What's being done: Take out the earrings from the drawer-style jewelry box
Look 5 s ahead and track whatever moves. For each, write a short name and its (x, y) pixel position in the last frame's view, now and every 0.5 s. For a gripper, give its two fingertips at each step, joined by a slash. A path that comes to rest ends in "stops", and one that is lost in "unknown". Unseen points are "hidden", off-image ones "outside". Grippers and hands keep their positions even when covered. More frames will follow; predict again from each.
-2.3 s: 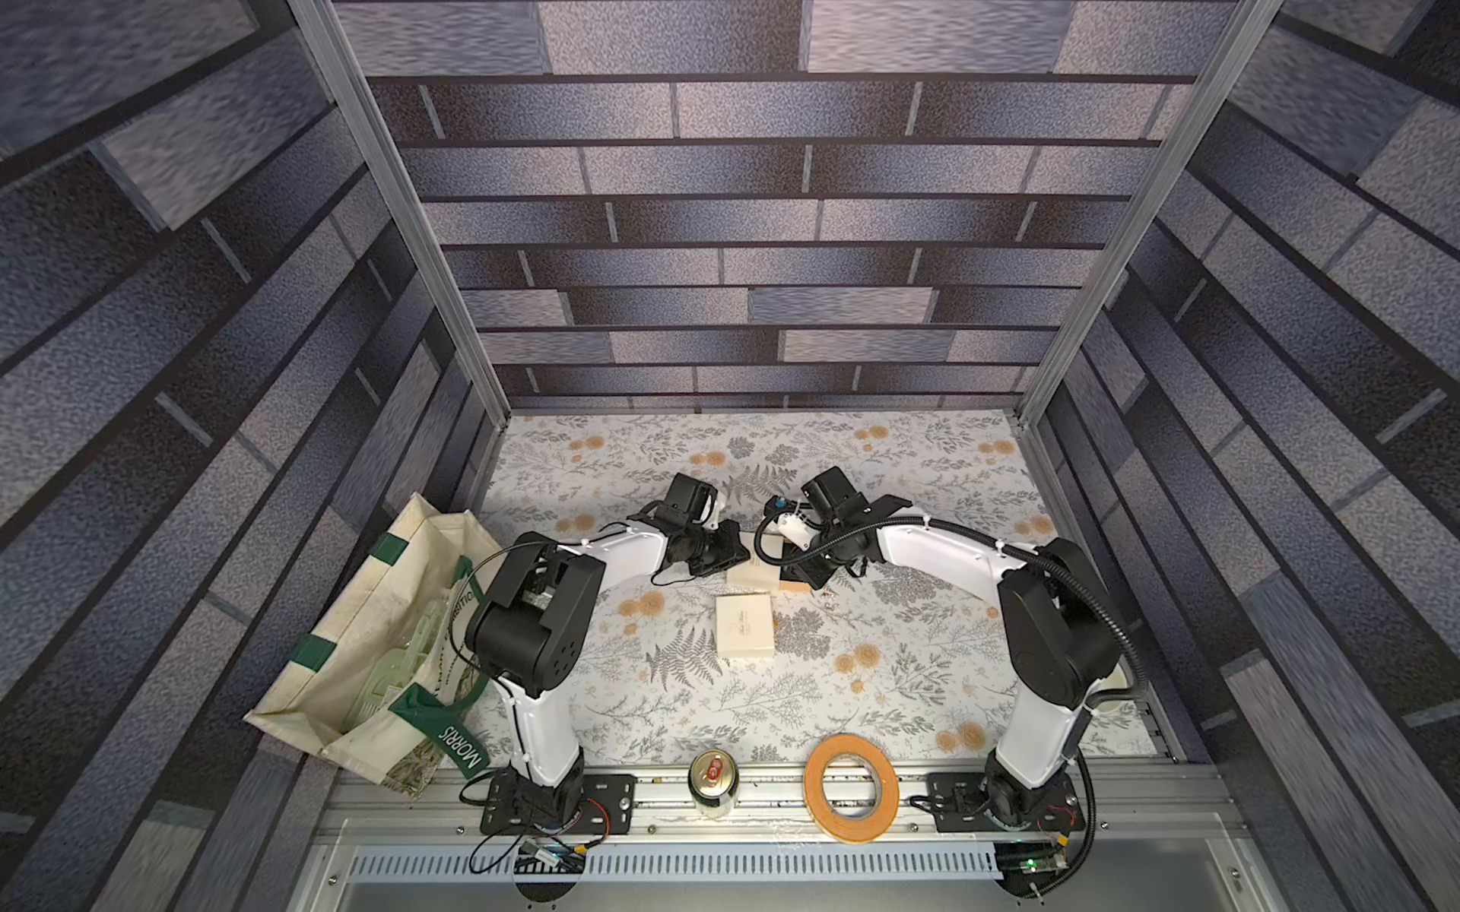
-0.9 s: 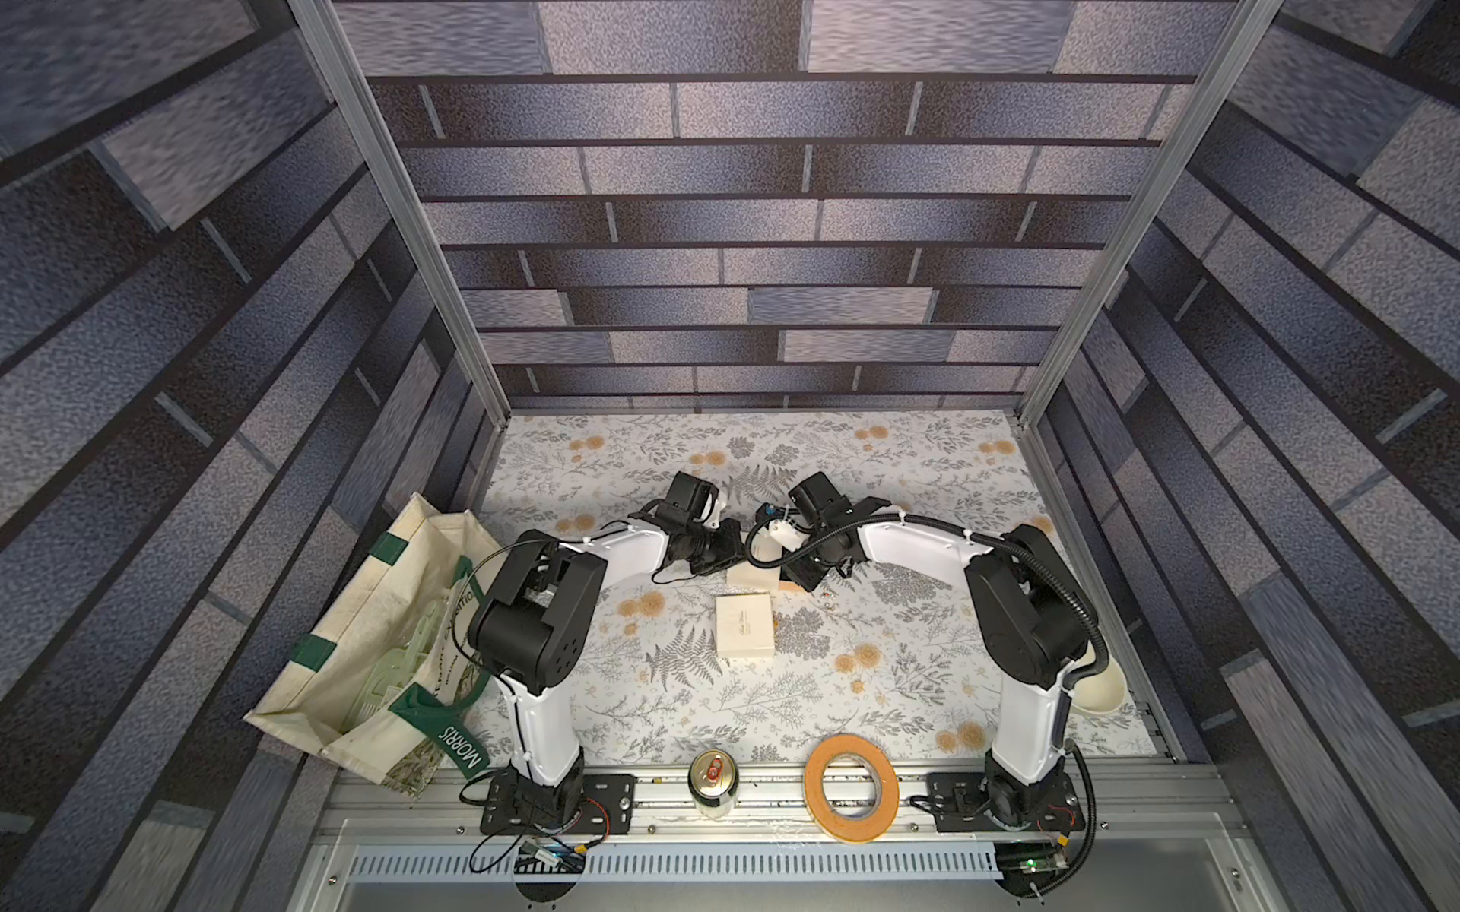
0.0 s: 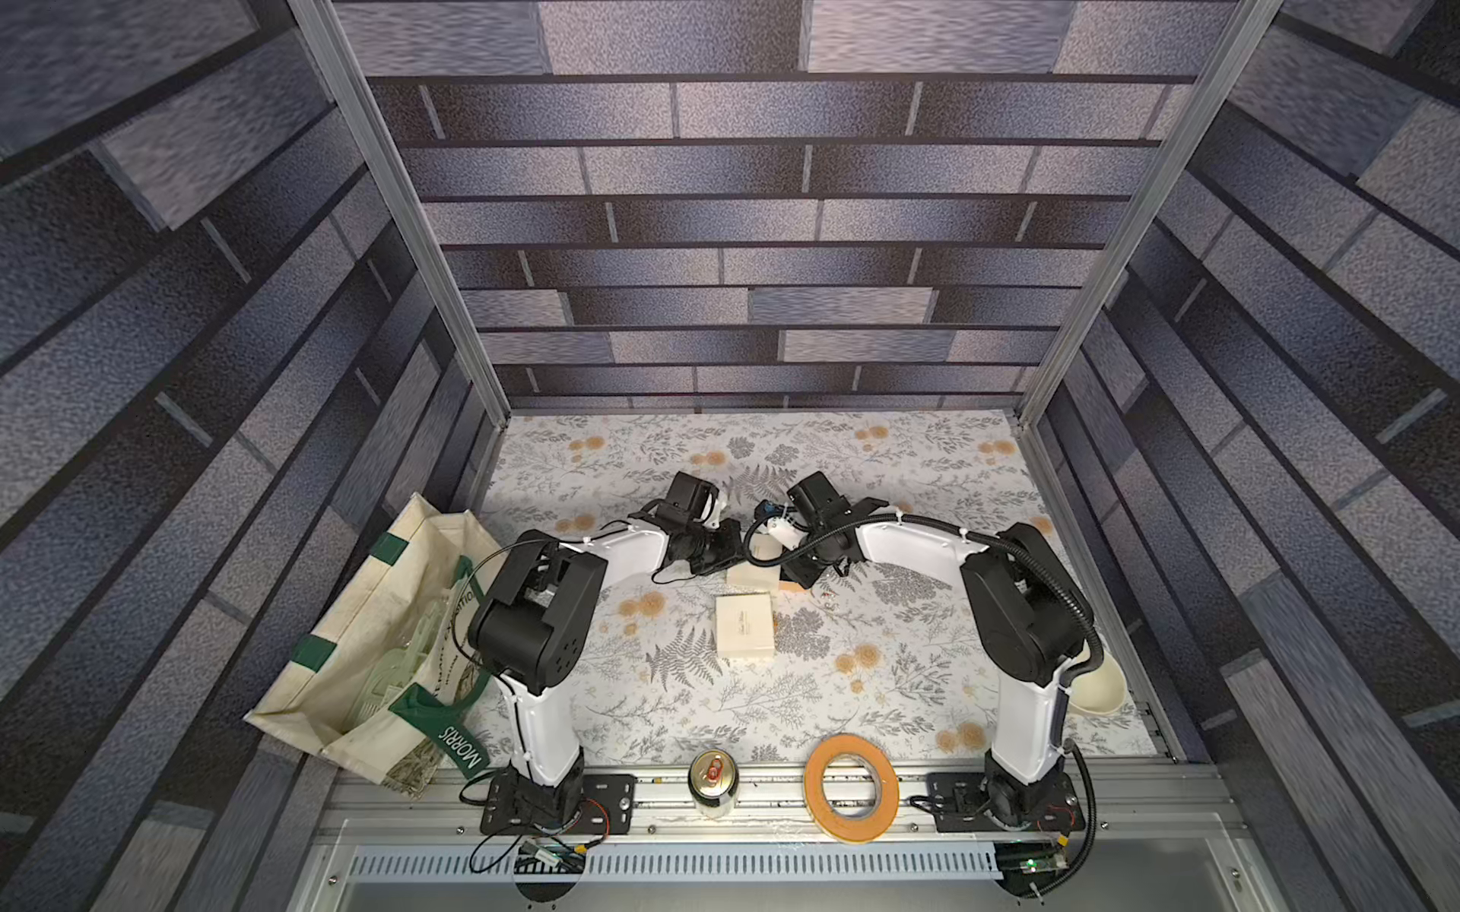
right gripper: (789, 568)/(787, 563) (789, 568)/(787, 563) (792, 575)/(789, 570) (816, 587)/(814, 583) (830, 600)/(828, 595) (830, 602)/(826, 597) (830, 600)/(826, 594) (830, 581)/(826, 575) (826, 573)/(822, 566) (818, 573)/(814, 567) (811, 574)/(806, 567)

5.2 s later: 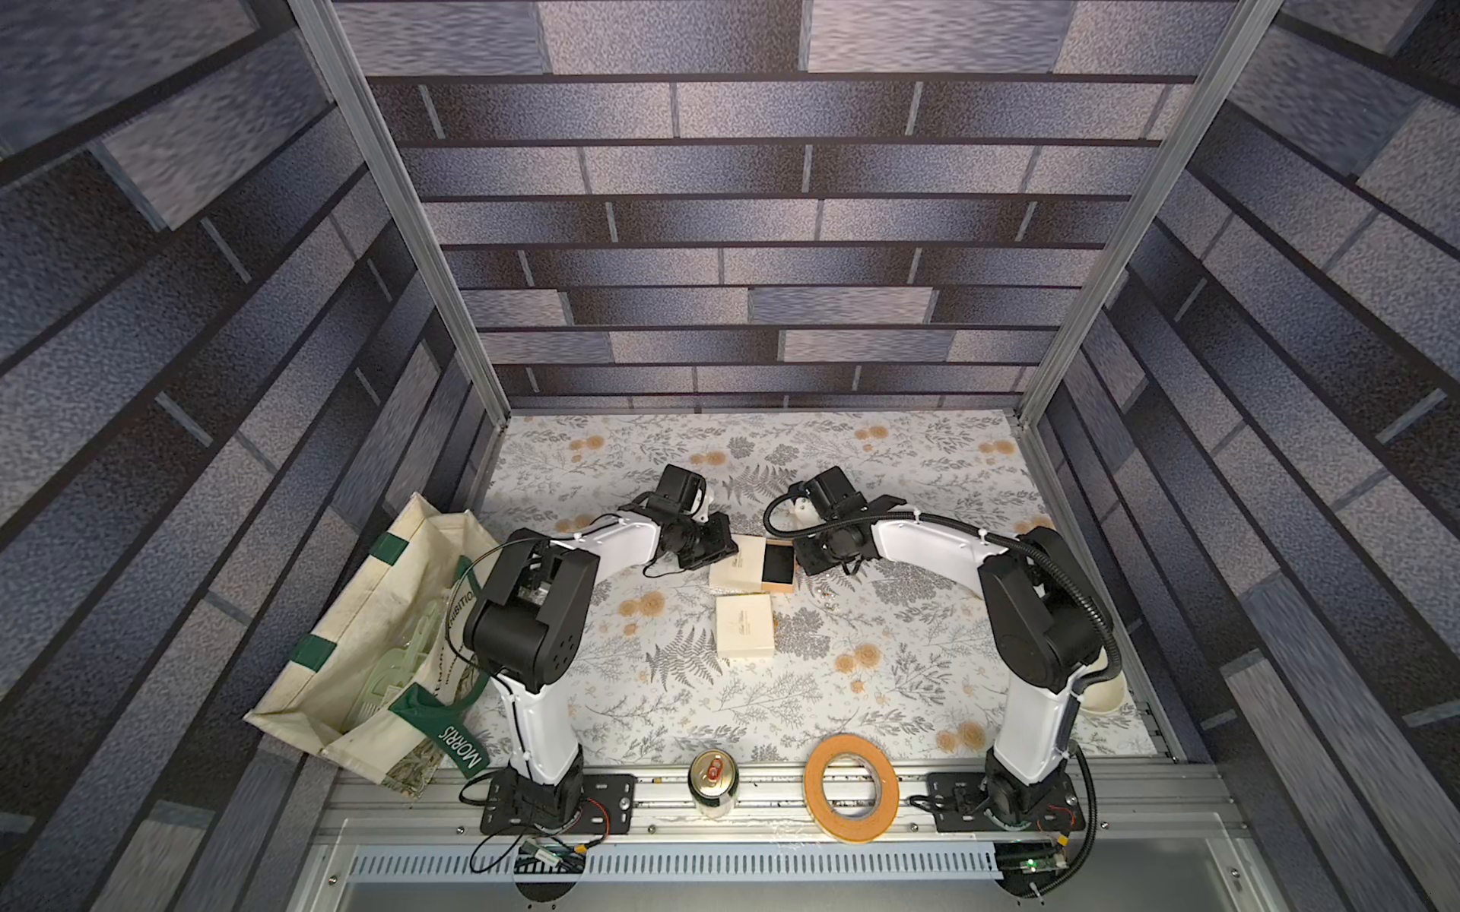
left gripper: (737, 547)/(735, 554) (732, 552)/(729, 559) (727, 558)/(724, 564) (725, 559)/(723, 565) (727, 559)/(724, 565) (723, 549)/(721, 556) (721, 516)/(719, 523) (739, 482)/(737, 489) (766, 474)/(764, 481) (773, 474)/(770, 481) (779, 474)/(777, 481)
right gripper: (808, 575)/(803, 568) (808, 575)/(803, 568) (808, 575)/(803, 568) (799, 576)/(794, 570) (786, 577)/(781, 570) (781, 574)/(776, 567) (818, 546)/(813, 539) (861, 504)/(856, 497) (846, 488)/(842, 481) (842, 496)/(838, 489) (838, 505)/(833, 498)

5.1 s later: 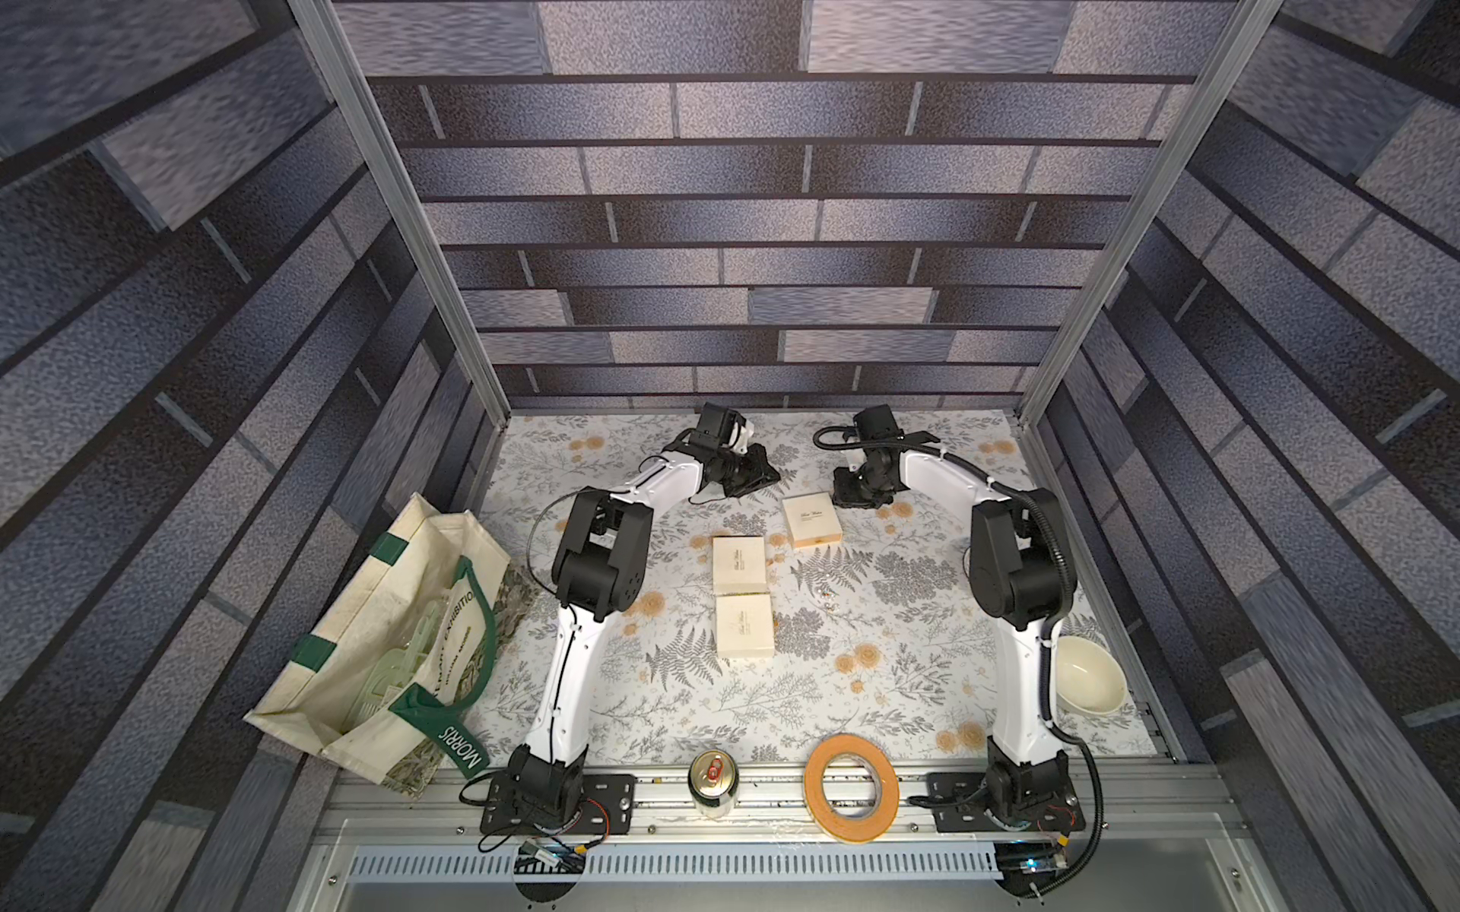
left gripper: (780, 474)/(778, 481) (785, 481)/(783, 488) (789, 501)/(786, 508) (792, 518)/(790, 525) (796, 523)/(793, 530) (798, 527)/(796, 534) (794, 527)/(792, 534) (783, 524)/(780, 530) (774, 515)/(772, 522) (790, 505)/(788, 511) (806, 507)/(803, 514)
right gripper: (837, 506)/(833, 499) (830, 506)/(825, 499) (826, 507)/(822, 501) (827, 510)/(822, 503) (850, 518)/(846, 511) (867, 526)/(863, 519) (854, 532)/(850, 525) (836, 534)/(833, 527) stops

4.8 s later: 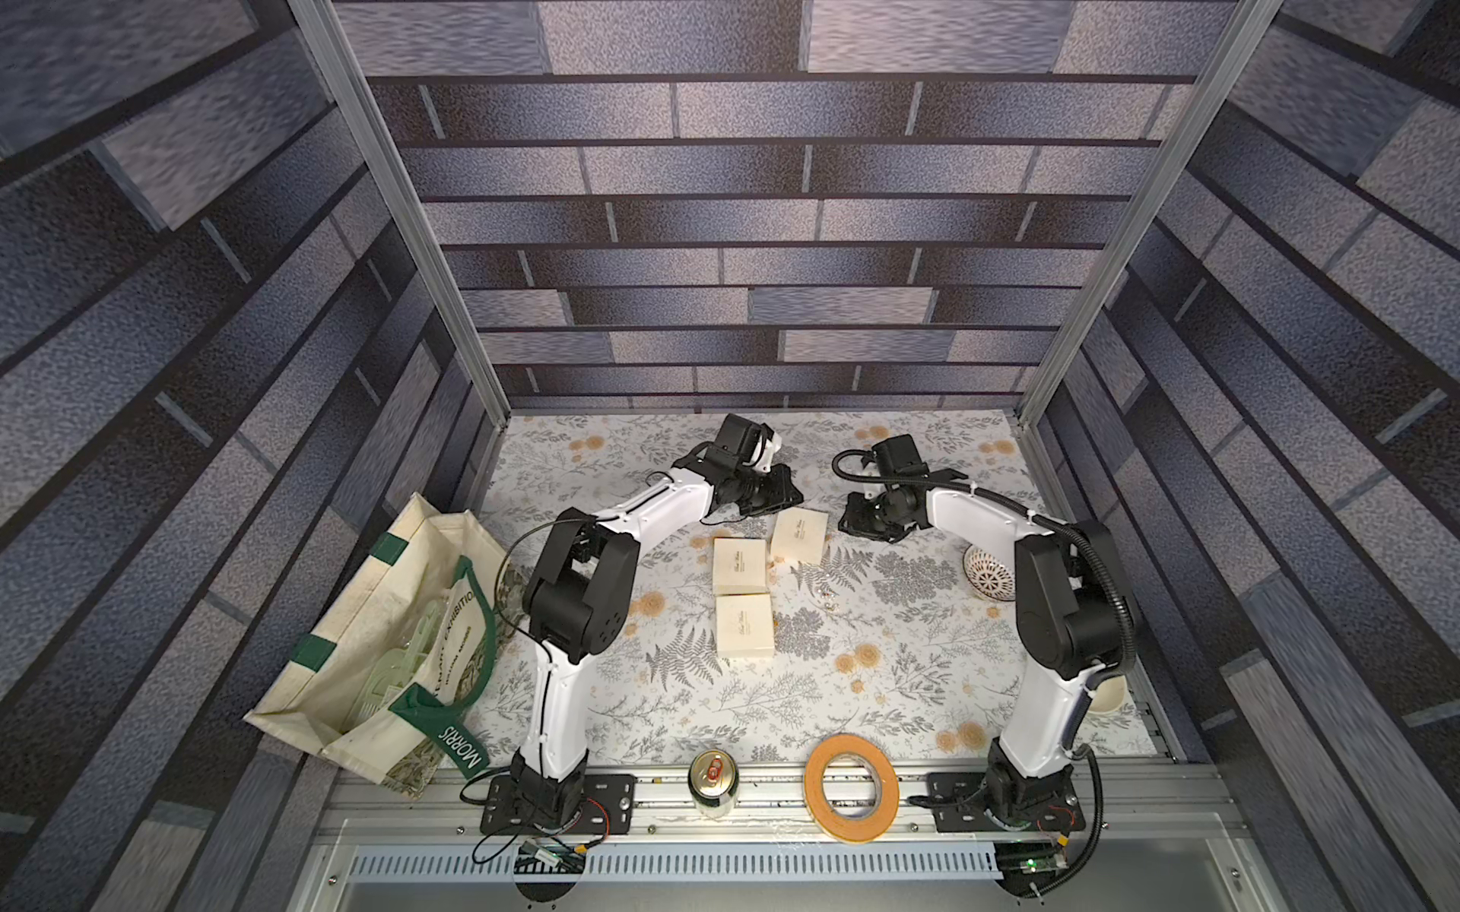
left gripper: (803, 497)/(801, 504) (810, 522)/(808, 529) (801, 531)/(799, 538) stops

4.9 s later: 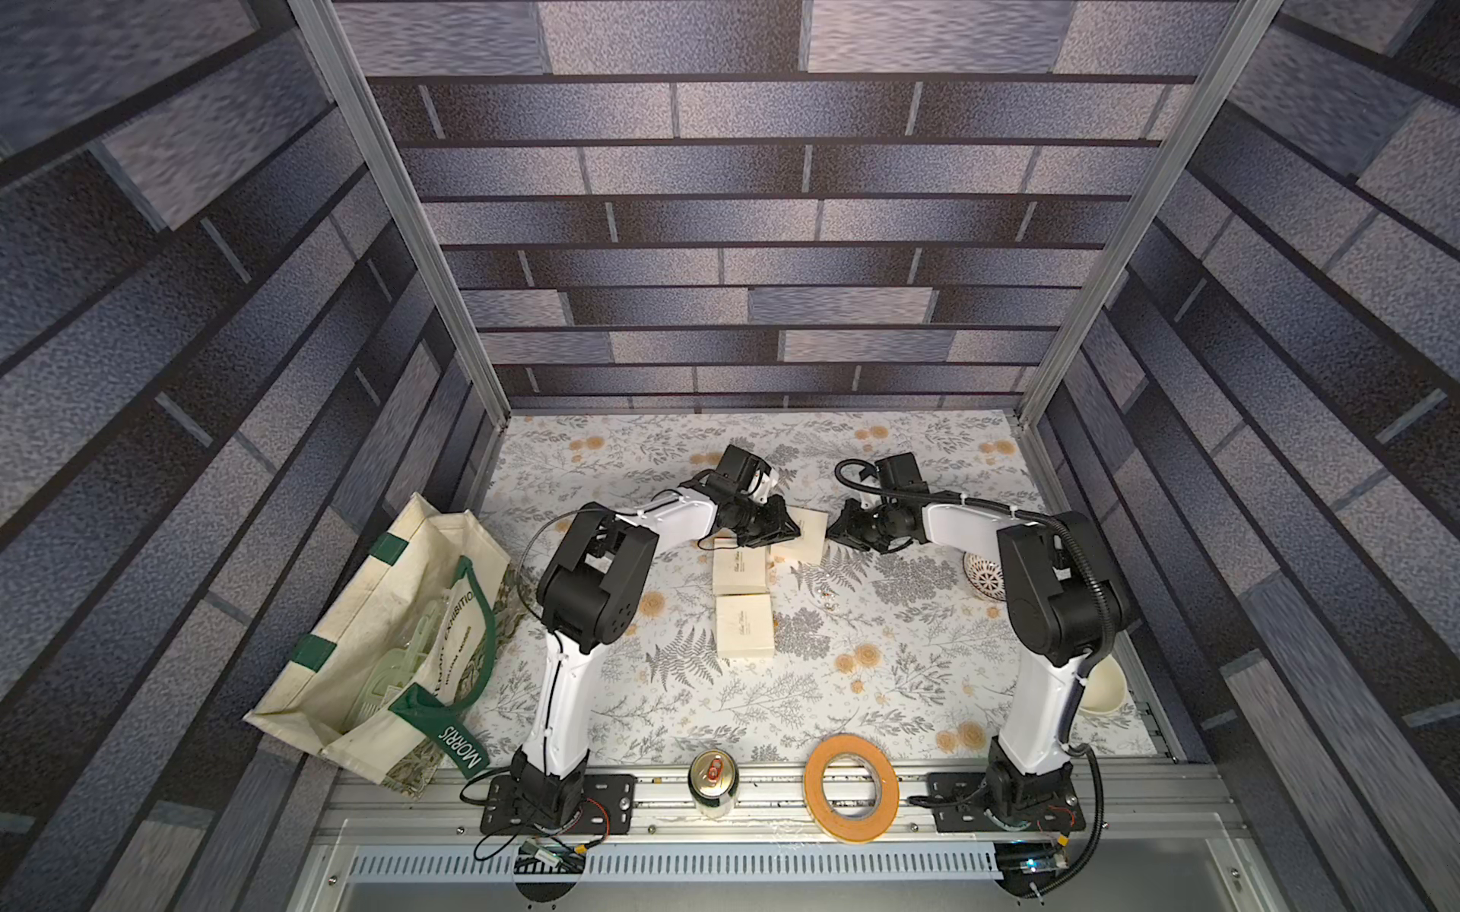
right gripper: (828, 538)/(826, 534) (828, 538)/(826, 534) (828, 538)/(826, 534) (831, 540)/(831, 536) (840, 542)/(840, 537) (853, 545)/(853, 541) (860, 546)/(860, 541) (858, 533)/(858, 526) (839, 520)/(837, 513) (836, 529)/(833, 524) (833, 531)/(831, 527)

